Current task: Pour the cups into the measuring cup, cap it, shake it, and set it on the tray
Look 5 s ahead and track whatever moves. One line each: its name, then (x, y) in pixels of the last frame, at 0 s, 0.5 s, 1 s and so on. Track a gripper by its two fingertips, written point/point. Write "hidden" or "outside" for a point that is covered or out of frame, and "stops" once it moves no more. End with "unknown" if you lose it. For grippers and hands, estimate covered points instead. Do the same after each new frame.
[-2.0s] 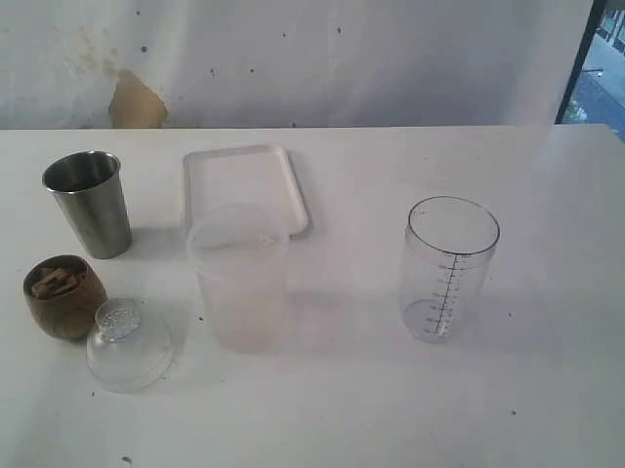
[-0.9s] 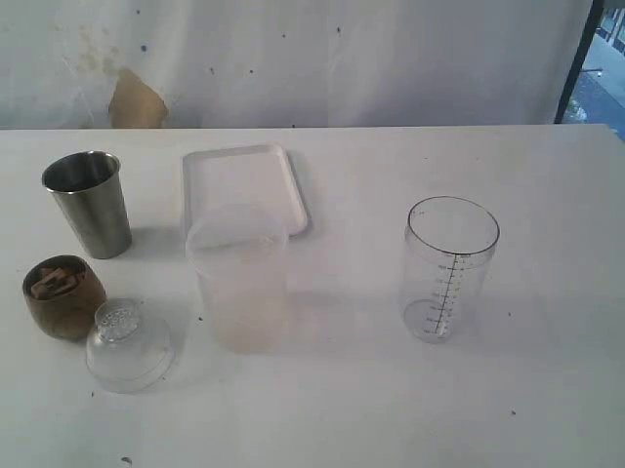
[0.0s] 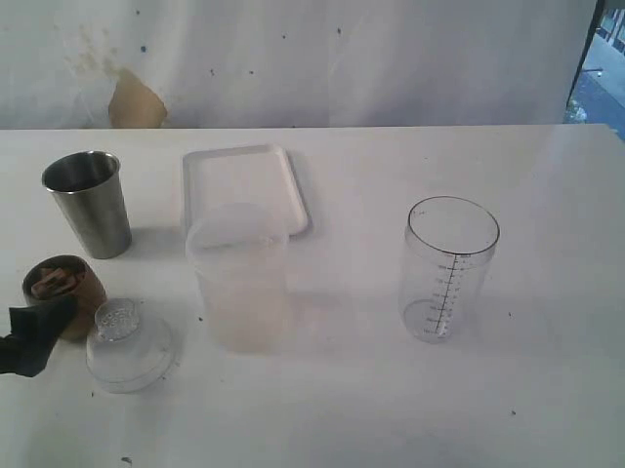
wooden cup: (65, 298) (65, 298) (65, 298) (65, 298) (66, 298) (68, 295) (70, 283) (70, 227) (95, 175) (220, 148) (345, 120)
clear dome lid: (129, 347) (131, 347) (133, 348) (135, 348) (138, 349) (141, 349) stops
small brown pieces: (56, 283) (56, 283) (56, 283) (56, 283) (56, 283) (57, 279) (59, 265) (59, 212) (85, 161) (214, 135) (344, 109)
robot's left gripper: outside/(73, 304) (8, 292)/(88, 302) (28, 297)/(103, 306) (41, 292)/(112, 300) (46, 277)/(116, 286) (54, 274)/(122, 283) (68, 280)/(118, 287) (77, 259)/(126, 267) (106, 162)/(154, 174) (285, 97)/(332, 116) (383, 112)/(429, 146)

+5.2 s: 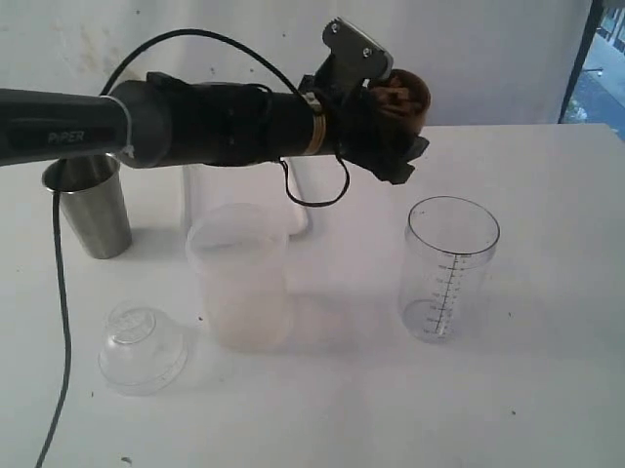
wooden cup: (395, 109) (407, 100) (423, 124) (427, 116) (434, 111) (439, 119) (440, 143) (439, 152) stops
small brown pieces: (395, 98) (408, 97) (428, 131) (433, 140) (438, 231) (440, 318) (440, 318) (440, 318) (440, 318) (437, 317) (432, 315)
golden round pieces: hidden hidden hidden hidden hidden (449, 135) (450, 162) (447, 174) hidden hidden hidden
robot's left gripper: (390, 108)/(434, 148) (394, 89)/(434, 142) (420, 100)/(440, 169) (425, 98)/(436, 172) (436, 76)/(450, 152) (447, 96)/(452, 172) (453, 107)/(445, 183) (454, 106)/(440, 181) (453, 104)/(431, 176) (462, 107)/(434, 177) (463, 108)/(432, 176)

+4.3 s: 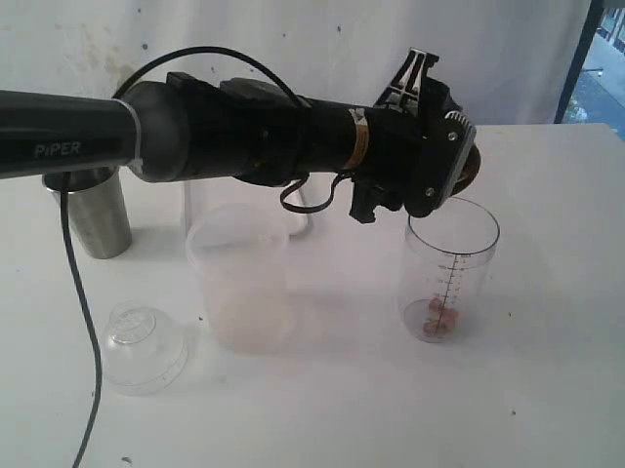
wooden cup: (446, 157) (442, 153) (445, 152) (445, 148) (446, 145) (448, 146) (450, 148) (456, 166) (455, 163) (455, 162) (459, 155)
small brown pieces: (440, 318) (432, 315) (432, 315) (432, 315) (432, 315) (432, 315) (432, 315) (432, 315) (428, 312) stops
robot's left gripper: (463, 108)/(435, 178) (460, 106)/(430, 175) (464, 108)/(429, 174) (475, 113)/(436, 178) (467, 108)/(425, 170) (472, 107)/(427, 168) (468, 105)/(418, 162) (478, 119)/(419, 167) (480, 117)/(418, 160) stops

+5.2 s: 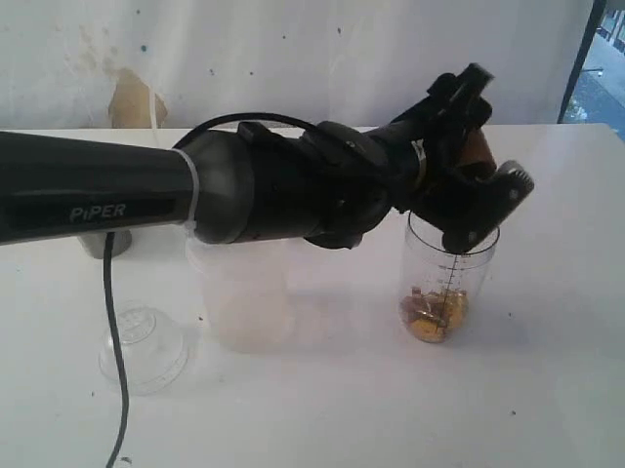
wooden cup: (462, 149) (474, 99) (473, 176) (466, 123) (326, 87) (159, 49) hidden hidden hidden hidden hidden
robot's left gripper: (474, 100)/(430, 163) (473, 57)/(480, 143) (484, 133)/(476, 219) (478, 99)/(478, 191) (342, 100)/(384, 186) outside/(65, 61) outside outside outside outside outside

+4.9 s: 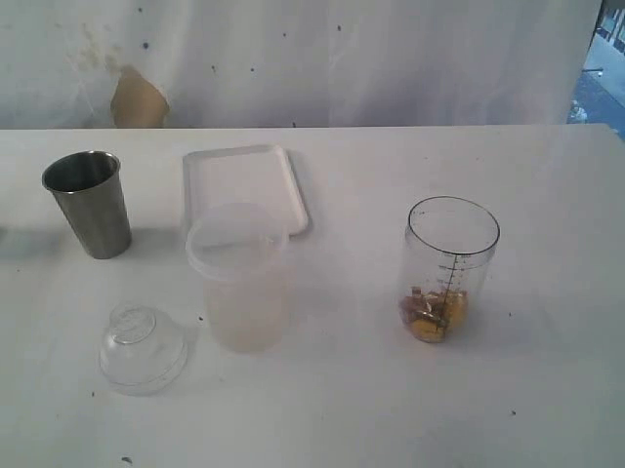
robot's left gripper: outside outside outside outside outside (40, 179)/(40, 179) (29, 189)/(29, 189) (31, 203)/(31, 203) (51, 188)/(88, 227) (79, 180)/(120, 214) (86, 165)/(132, 197)

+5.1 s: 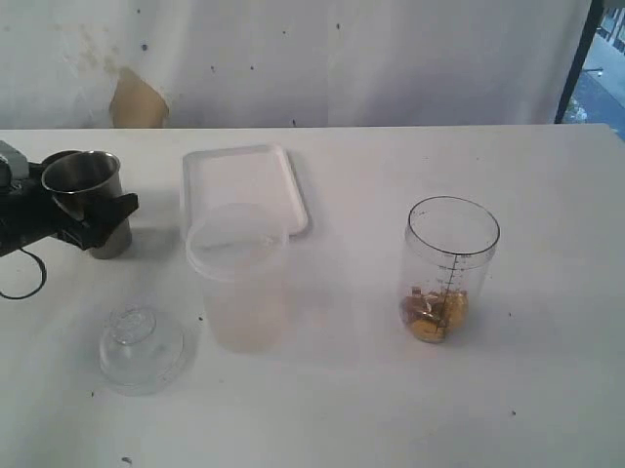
steel cup: (91, 204) (95, 201) (97, 200) (138, 133) (250, 85) (334, 104) (379, 126) (398, 136) (402, 137) (410, 140) (419, 142)
robot's left gripper: (98, 161)/(144, 193) (100, 156)/(144, 185) (105, 160)/(141, 184) (143, 83)/(178, 113) (273, 25)/(308, 64) (355, 57)/(386, 102) (414, 91)/(438, 151) (417, 104)/(440, 168) (417, 103)/(439, 169) (439, 109)/(456, 181) (443, 107)/(455, 183)

